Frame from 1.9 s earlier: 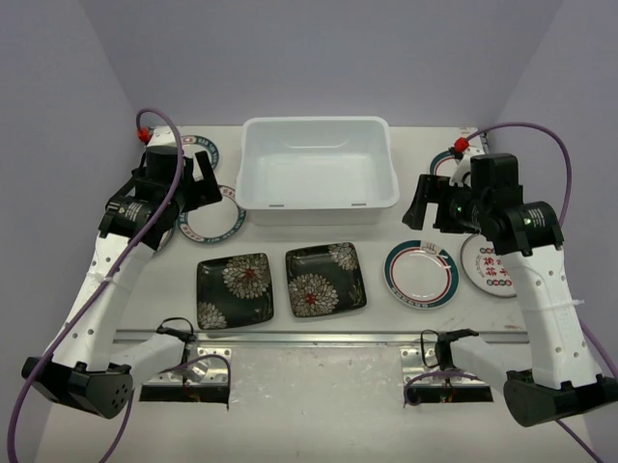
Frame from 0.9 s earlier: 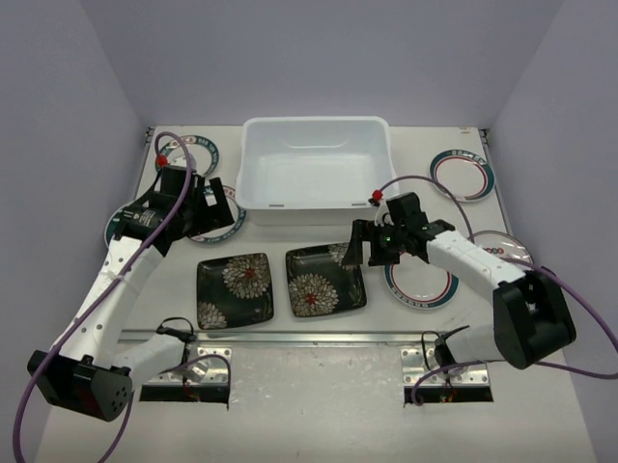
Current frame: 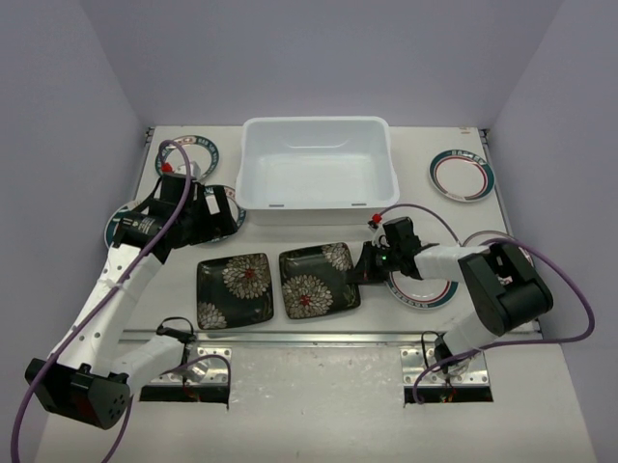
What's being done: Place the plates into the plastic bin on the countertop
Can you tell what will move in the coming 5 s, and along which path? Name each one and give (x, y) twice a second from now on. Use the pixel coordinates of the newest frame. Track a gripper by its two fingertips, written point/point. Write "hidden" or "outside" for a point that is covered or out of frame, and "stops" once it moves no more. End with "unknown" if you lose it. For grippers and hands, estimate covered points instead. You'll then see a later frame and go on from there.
black square floral plate: (320, 281) (324, 274) (318, 239) (314, 200) (319, 164) (320, 170) (321, 178) stops
robot's left gripper: (201, 234)/(236, 227) (201, 234)/(236, 226) (190, 232)/(227, 222) (180, 228)/(217, 218) (178, 238)/(216, 228) (179, 239)/(217, 230) (180, 239)/(217, 230) (168, 232)/(206, 218) (148, 209)/(186, 187) (162, 227)/(200, 208) (174, 240)/(211, 225)
robot's right gripper: (349, 282)/(349, 282) (354, 277)/(354, 277) (352, 266)/(352, 266) (349, 187)/(349, 187) (349, 162)/(349, 162) (346, 169)/(346, 169) (342, 166)/(352, 170) (336, 121)/(364, 128) (278, 281)/(303, 277) (268, 291)/(286, 290) (266, 288)/(271, 289)

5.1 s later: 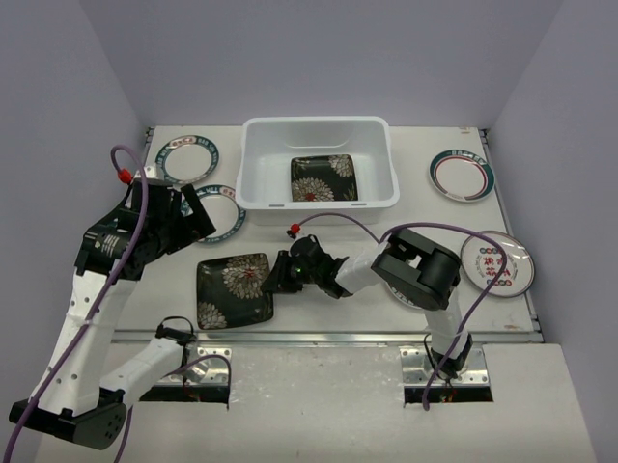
black square floral plate: (235, 290) (253, 301) (283, 275) (318, 162) (336, 161) (332, 167) (321, 176) stops
robot's left gripper: (175, 240)/(212, 225) (173, 243)/(211, 228) (174, 218)/(211, 202) (192, 222)/(227, 208) (199, 235)/(234, 225) (201, 239)/(235, 231) (199, 247)/(234, 239) (201, 250)/(236, 242) (277, 255)/(307, 251) (358, 253)/(384, 246) (378, 262)/(404, 259)
robot's right gripper: (264, 289)/(267, 289) (283, 297)/(283, 297) (318, 256)/(318, 256) (351, 133)/(351, 133) (361, 163)/(361, 163) (357, 163)/(357, 163) (340, 173)/(349, 175) (337, 137)/(364, 143) (373, 164)/(404, 173) (394, 223)/(424, 234) (397, 234)/(427, 246)

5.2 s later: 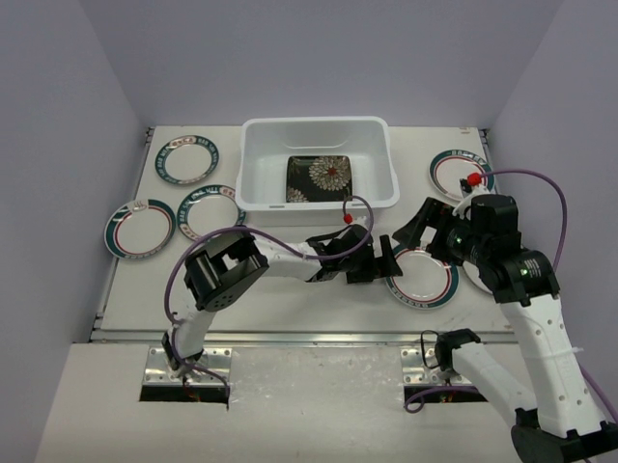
round plate with green and red rim: (421, 274) (422, 275) (423, 277) (400, 271) (345, 199) (315, 158) (315, 169) (318, 178) stops
robot's left gripper: (374, 277)/(400, 274) (383, 278)/(406, 274) (389, 279)/(389, 279) (363, 277)/(363, 277) (314, 196)/(314, 196) (279, 157)/(279, 157) (286, 166)/(297, 159) (289, 165)/(314, 154) (271, 153)/(304, 145) (233, 192)/(269, 188) (233, 201)/(270, 199)
robot's right gripper: (396, 235)/(426, 246) (395, 237)/(424, 249) (395, 240)/(422, 252) (395, 240)/(423, 253) (392, 215)/(418, 227) (384, 224)/(409, 238) (382, 226)/(407, 239) (385, 235)/(416, 248) (427, 234)/(463, 241) (446, 258)/(478, 260) (447, 259)/(475, 260)

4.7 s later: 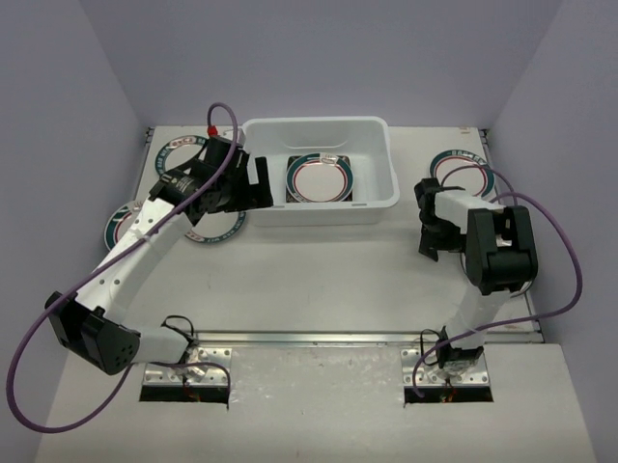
white plate with red characters: (497, 263) (497, 263) (499, 263) (497, 259) (486, 220) (398, 174) (334, 166) (321, 172) (318, 177) stops
robot's left gripper: (235, 203)/(271, 200) (233, 206)/(269, 204) (233, 208)/(269, 206) (233, 208)/(269, 207) (234, 207)/(270, 205) (229, 206)/(266, 200) (224, 202)/(259, 190) (215, 210)/(250, 197) (216, 213)/(252, 201) (220, 211)/(256, 201) (217, 206)/(254, 198)
robot's right gripper: (440, 259)/(471, 261) (456, 259)/(481, 260) (467, 260)/(467, 260) (466, 250)/(466, 250) (458, 209)/(458, 209) (393, 161)/(393, 161) (318, 170)/(318, 170) (315, 182)/(318, 174) (312, 189)/(322, 159) (321, 172)/(341, 146) (429, 130)/(454, 151)

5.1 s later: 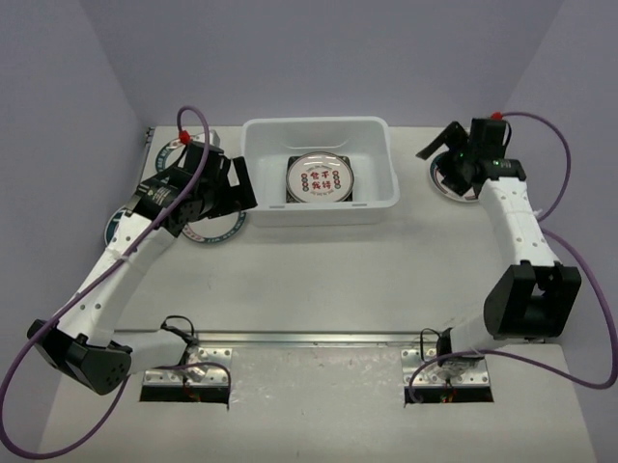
round plate with green and red rim: (462, 176) (462, 176) (462, 176) (461, 176) (459, 181) (452, 180) (424, 160) (341, 113) (323, 162) (323, 172) (320, 176)
robot's left gripper: (216, 207)/(253, 199) (216, 213)/(253, 206) (217, 222)/(254, 217) (216, 226)/(253, 220) (218, 229)/(254, 222) (232, 219)/(267, 213) (240, 212)/(274, 208) (229, 208)/(264, 201) (225, 221)/(260, 214) (218, 231)/(253, 221) (203, 236)/(233, 218)
robot's right gripper: (421, 154)/(443, 179) (446, 212)/(450, 241) (453, 200)/(449, 222) (457, 194)/(453, 205) (454, 196)/(454, 197) (445, 204)/(445, 204) (427, 189)/(427, 189) (359, 138)/(359, 138) (347, 170)/(347, 170) (331, 155)/(357, 163) (343, 146)/(372, 151)

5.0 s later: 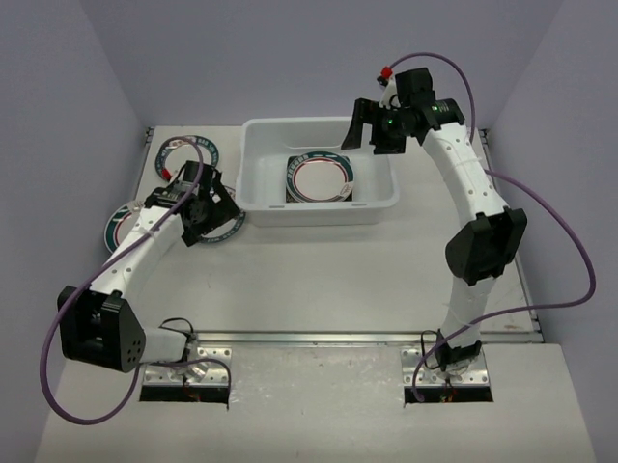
round plate with green lettered rim: (211, 213) (211, 213) (212, 213) (214, 212) (211, 205) (193, 147) (308, 126) (321, 172) (320, 174) (312, 174) (315, 175)
robot's left gripper: (203, 236)/(233, 218) (193, 247)/(215, 222) (194, 255)/(206, 232) (200, 241)/(202, 237) (192, 224)/(192, 224) (164, 180)/(164, 180) (275, 135)/(275, 135) (296, 173)/(296, 173) (290, 170)/(296, 167) (270, 109)/(296, 95) (158, 174)/(180, 147)
robot's right gripper: (343, 147)/(372, 151) (365, 175)/(379, 191) (359, 175)/(369, 186) (374, 189)/(398, 193) (376, 182)/(400, 188) (376, 179)/(400, 187) (380, 183)/(407, 188) (381, 193)/(408, 197) (379, 196)/(406, 201) stops

